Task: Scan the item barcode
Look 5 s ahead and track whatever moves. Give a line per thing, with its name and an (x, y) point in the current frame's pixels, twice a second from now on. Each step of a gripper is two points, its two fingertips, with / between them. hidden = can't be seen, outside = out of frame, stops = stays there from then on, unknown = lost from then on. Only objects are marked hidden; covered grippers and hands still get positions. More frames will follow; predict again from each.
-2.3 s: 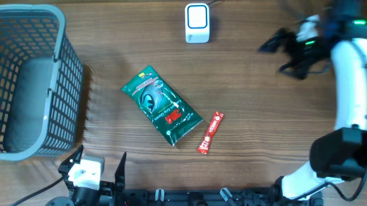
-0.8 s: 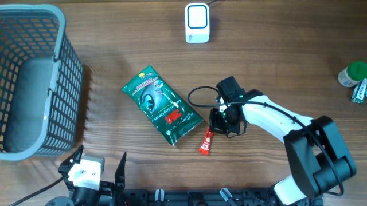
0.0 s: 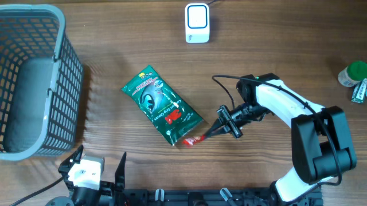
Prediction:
red stick sachet: (201, 138) (202, 114) (217, 106) (217, 106) (217, 106) (215, 104) (219, 110) (224, 85) (214, 59) (187, 94) (194, 85)
robot's right gripper: (205, 136)/(205, 136) (215, 110)/(218, 113) (216, 96)/(235, 113) (219, 103)/(235, 119) (218, 96)/(229, 109) (213, 100)/(221, 108) (220, 113)/(220, 113) (230, 72)/(230, 72) (207, 74)/(207, 74) (183, 98)/(183, 97) (193, 84)/(193, 84)

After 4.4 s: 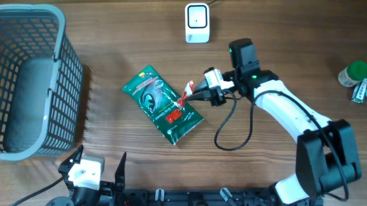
red stick sachet: (185, 96) (192, 87) (194, 85) (190, 63) (197, 22) (235, 27) (281, 43) (327, 60) (336, 63) stops
robot's right gripper: (184, 99)/(184, 98) (191, 88)/(191, 88) (194, 82)/(194, 83) (209, 75)/(209, 75) (205, 15)/(205, 15) (212, 9)/(212, 10) (325, 41)/(325, 41) (326, 38)/(344, 59) (204, 53)/(228, 58) (160, 84)/(181, 81) (156, 93)/(171, 94)

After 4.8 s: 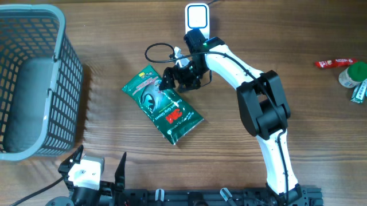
green 3M gloves packet: (162, 105) (177, 96) (191, 86) (211, 86) (224, 95) (219, 95) (222, 88) (232, 91) (249, 98) (263, 96) (267, 85)
robot's right gripper: (160, 89)/(177, 90) (154, 98)/(162, 100) (174, 99)/(174, 99) (247, 67)/(247, 67) (234, 83)/(234, 84) (225, 99)/(225, 99) (225, 100)/(225, 100) (246, 92)/(246, 92) (260, 98)/(260, 98) (264, 93)/(264, 93) (269, 70)/(269, 70)

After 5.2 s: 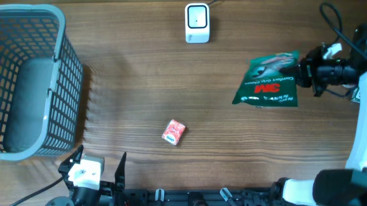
green 3M gloves packet: (268, 80) (235, 51) (210, 34) (205, 37) (236, 48) (317, 57) (320, 59) stops
robot's right gripper: (281, 72)/(282, 72) (244, 38)/(244, 39) (212, 15)/(212, 15) (211, 36)/(211, 37) (239, 39)/(240, 39) (334, 40)/(339, 50) (278, 40)/(289, 63) (185, 98)/(208, 92) (172, 128)/(182, 109) (168, 128)/(176, 114) (169, 130)/(171, 126)

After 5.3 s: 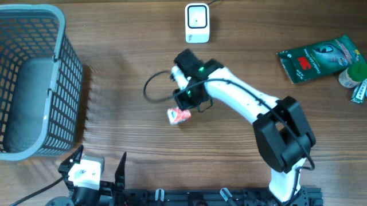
small pink tissue pack: (179, 115) (195, 126) (193, 125) (196, 88) (195, 55) (193, 26) (198, 18) hidden hidden (329, 94) (329, 94)
robot's right gripper: (181, 107)/(182, 107) (202, 127)/(203, 127) (201, 125)/(201, 126) (204, 87)/(204, 88) (205, 25)/(205, 25) (197, 6)/(197, 6) (196, 7)/(196, 7) (275, 43)/(276, 43) (337, 84)/(339, 85) (313, 54)/(342, 64) (311, 58)/(355, 54)

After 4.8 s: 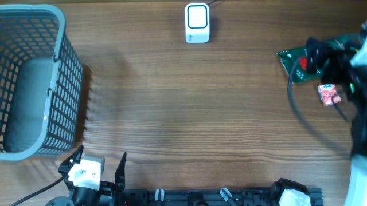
robot's left gripper: (87, 144)/(124, 152) (87, 144)/(124, 152) (87, 144)/(124, 152) (87, 144)/(124, 152) (87, 144)/(124, 152) (87, 144)/(124, 152) (87, 144)/(124, 152) (101, 109)/(137, 121) (105, 105)/(137, 112) (99, 107)/(131, 111) (99, 108)/(130, 110)
robot's right gripper: (309, 42)/(346, 43) (305, 72)/(347, 68) (290, 95)/(335, 83) (266, 110)/(304, 96) (265, 104)/(295, 100) (265, 105)/(293, 104) stops

